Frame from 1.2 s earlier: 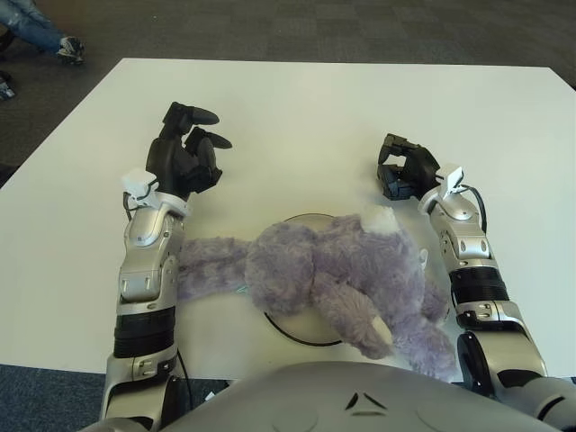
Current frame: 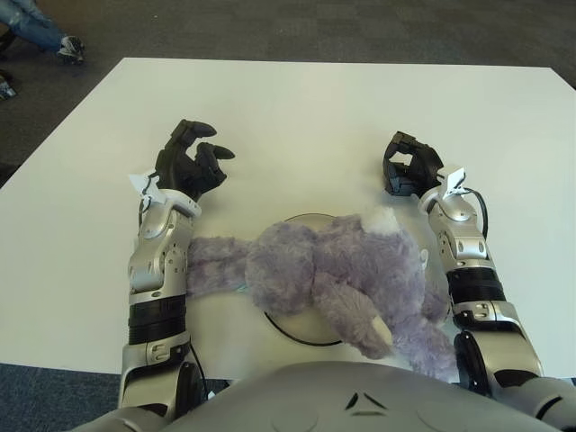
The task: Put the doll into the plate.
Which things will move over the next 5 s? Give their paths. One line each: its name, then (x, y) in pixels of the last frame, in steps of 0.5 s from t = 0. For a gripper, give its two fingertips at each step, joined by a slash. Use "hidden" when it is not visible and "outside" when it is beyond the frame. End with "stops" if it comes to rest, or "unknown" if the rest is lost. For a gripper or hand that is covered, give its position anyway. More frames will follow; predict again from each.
left gripper: (203, 143)/(216, 132) (204, 146)/(217, 137) (206, 150)/(219, 141) (206, 153)/(219, 145) (208, 155)/(220, 146) (207, 155)/(219, 147) (208, 154)/(218, 146) (209, 153)/(215, 142) (214, 152)/(216, 140) (223, 153)/(226, 140) (232, 154)/(234, 141)
right gripper: (386, 162)/(385, 158) (391, 159)/(389, 159) (395, 158)/(392, 159) (397, 154)/(394, 159) (402, 149)/(399, 156) (406, 148)/(400, 157) (406, 149)/(401, 158) (407, 150)/(401, 158) (408, 150)/(403, 158) (412, 148)/(405, 157) (415, 147)/(407, 157)

